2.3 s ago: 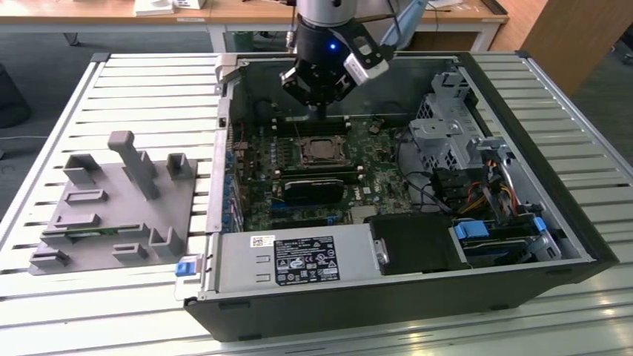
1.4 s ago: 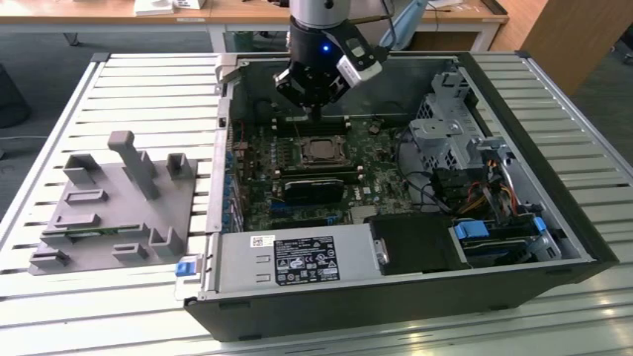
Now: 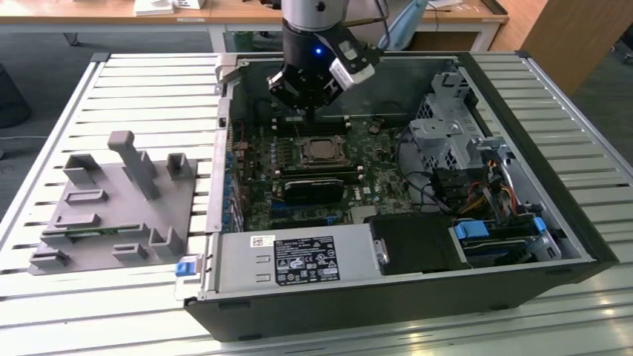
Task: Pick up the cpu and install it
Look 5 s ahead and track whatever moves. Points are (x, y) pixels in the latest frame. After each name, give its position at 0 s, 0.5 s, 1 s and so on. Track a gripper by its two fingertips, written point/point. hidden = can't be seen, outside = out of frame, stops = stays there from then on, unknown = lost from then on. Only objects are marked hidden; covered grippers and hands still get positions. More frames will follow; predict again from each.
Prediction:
gripper: (309, 129)/(309, 129) (306, 129)/(306, 129) (304, 129)/(304, 129) (301, 130)/(301, 130) (297, 130)/(297, 130) (294, 129)/(294, 129) (290, 127)/(289, 127) (287, 126)/(287, 126) stops

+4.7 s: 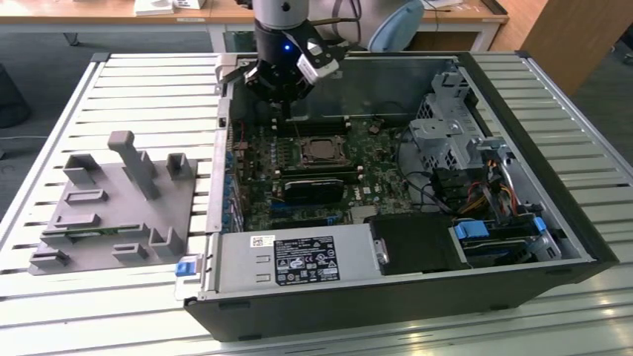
metal CPU socket lever: (297, 130) (297, 129) (298, 129) (298, 128) (299, 128) (301, 127) (305, 127) (313, 129) stops
gripper: (286, 121)/(286, 121) (289, 121)/(289, 121) (291, 121)/(291, 121) (294, 121)/(293, 121) (295, 121)/(295, 121) (298, 121)/(298, 121) (302, 121)/(302, 121) (306, 121)/(306, 121) stops

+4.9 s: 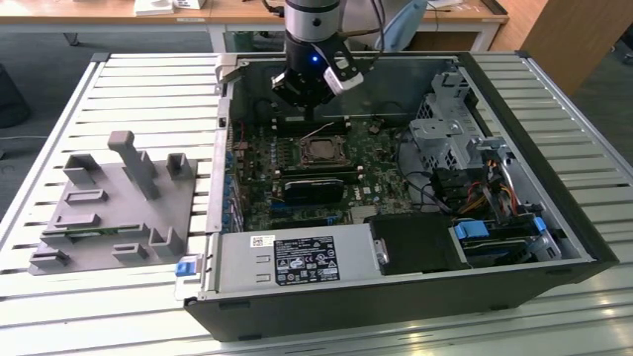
gripper: (308, 123)/(308, 123) (309, 125)/(309, 125) (310, 126)/(309, 126) (310, 126)/(310, 127) (312, 128)/(311, 128) (314, 130)/(313, 130) (316, 130)/(316, 130) (319, 130)/(319, 130) (321, 131)/(321, 131) stops

